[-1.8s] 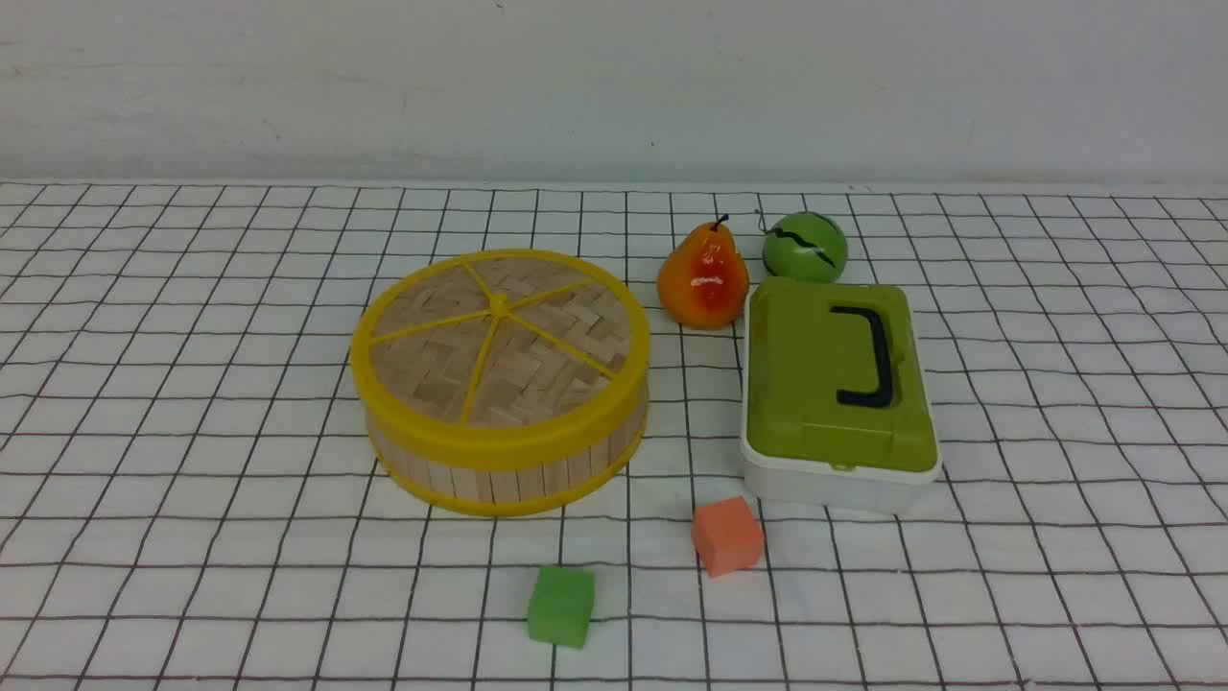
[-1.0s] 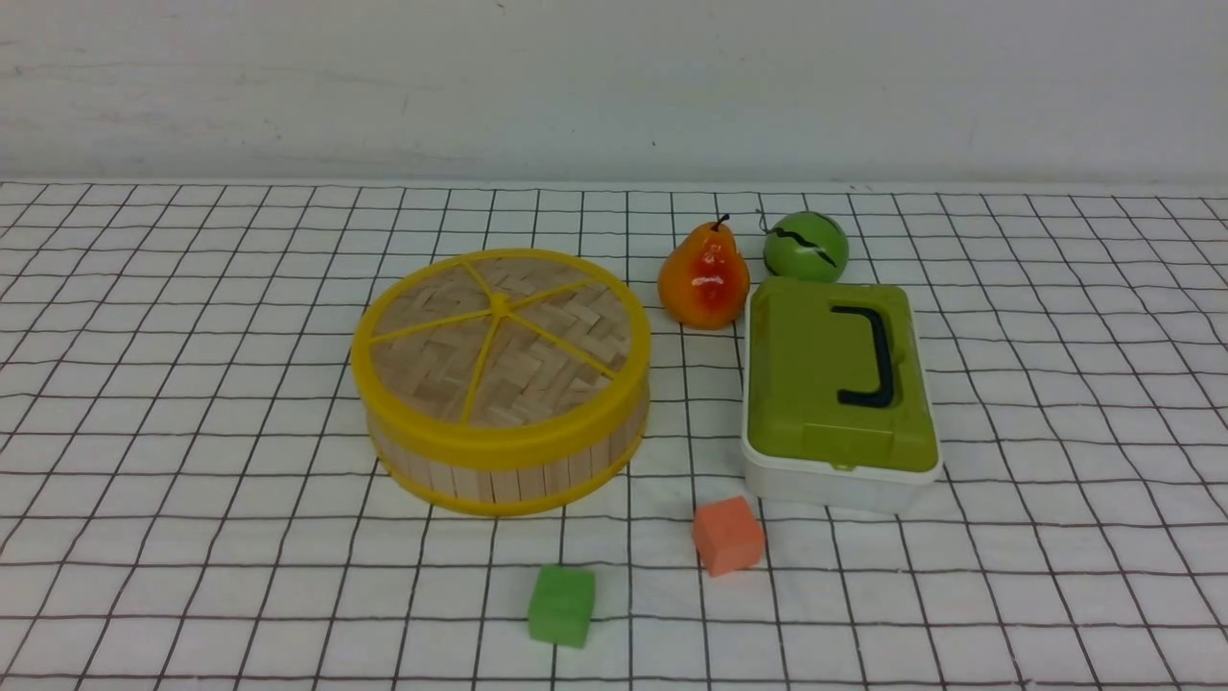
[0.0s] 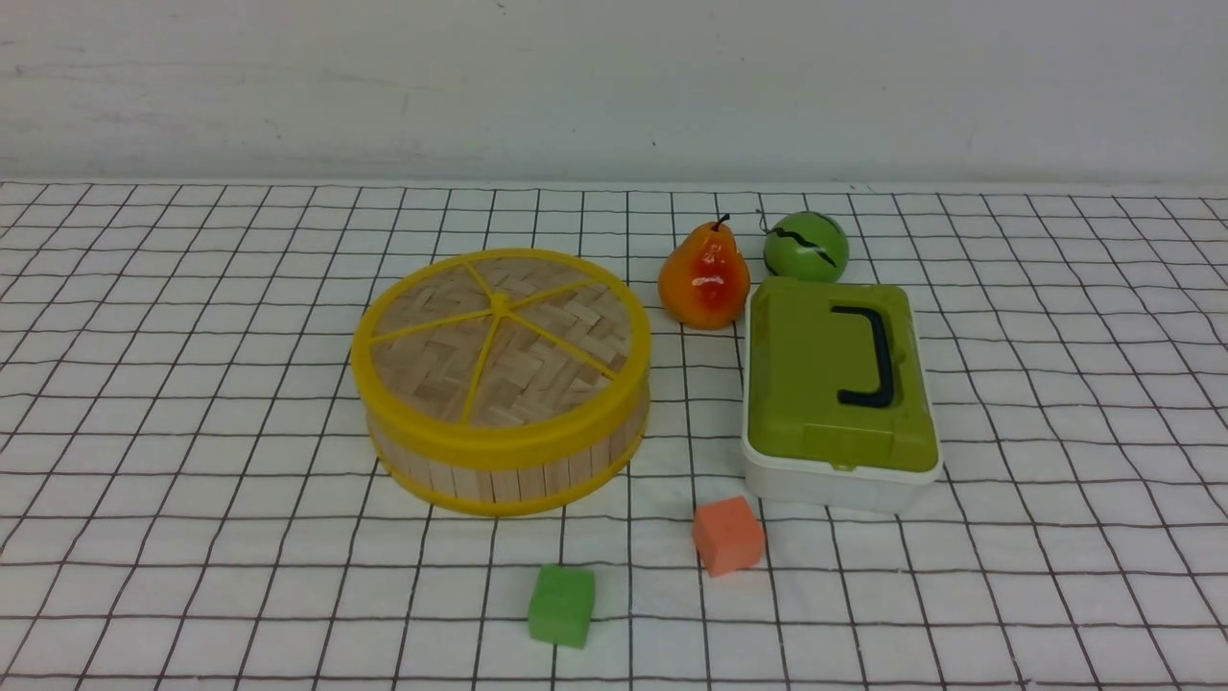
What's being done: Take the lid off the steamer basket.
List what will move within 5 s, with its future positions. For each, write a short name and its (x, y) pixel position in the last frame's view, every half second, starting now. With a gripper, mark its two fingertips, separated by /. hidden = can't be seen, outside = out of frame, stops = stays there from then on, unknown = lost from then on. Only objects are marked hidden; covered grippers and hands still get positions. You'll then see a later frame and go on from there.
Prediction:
robot's left gripper: outside outside outside outside/(0, 656) outside outside (340, 496)/(340, 496) (427, 226)/(431, 226) (485, 259)/(539, 277) (483, 296)/(515, 303) (493, 270)/(493, 270)

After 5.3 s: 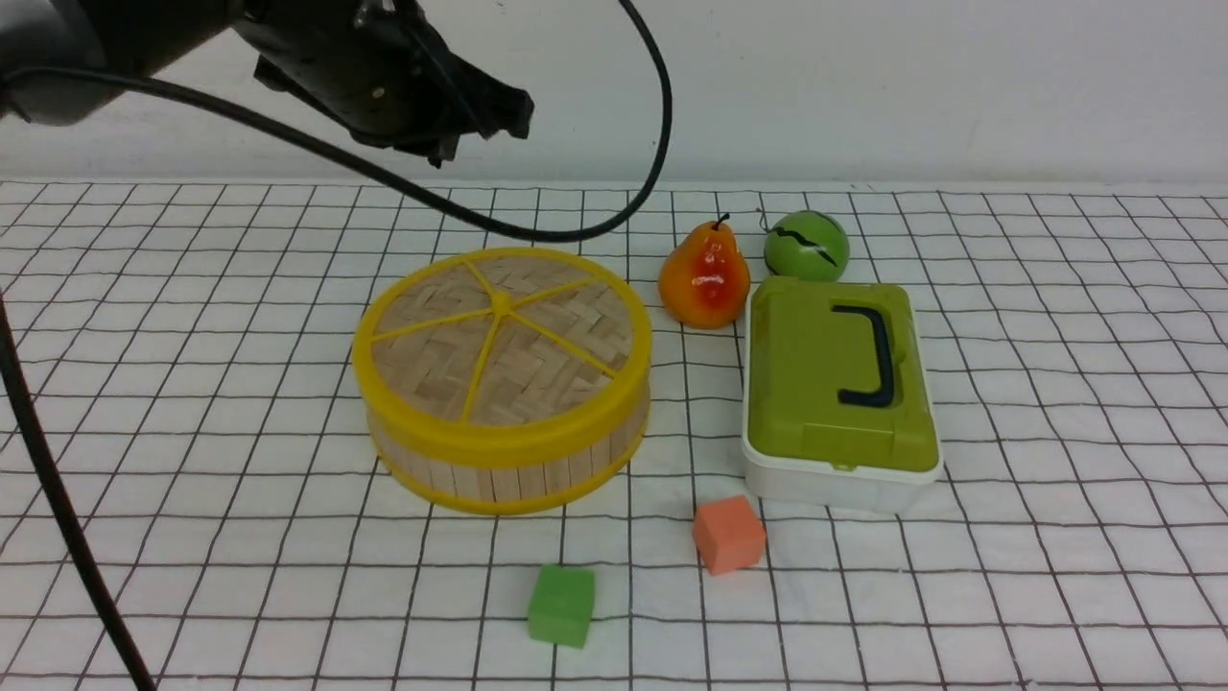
yellow-rimmed woven steamer lid: (501, 353) (501, 353) (501, 353) (247, 243) (189, 385) (200, 415) stops
robot's left gripper: (449, 149)/(449, 149) (486, 280)/(523, 287) (498, 293)/(514, 295) (272, 79)/(294, 82) (164, 355)/(183, 352) (82, 175)/(113, 171) (18, 300)/(18, 300) (31, 663)/(31, 663) outside outside outside

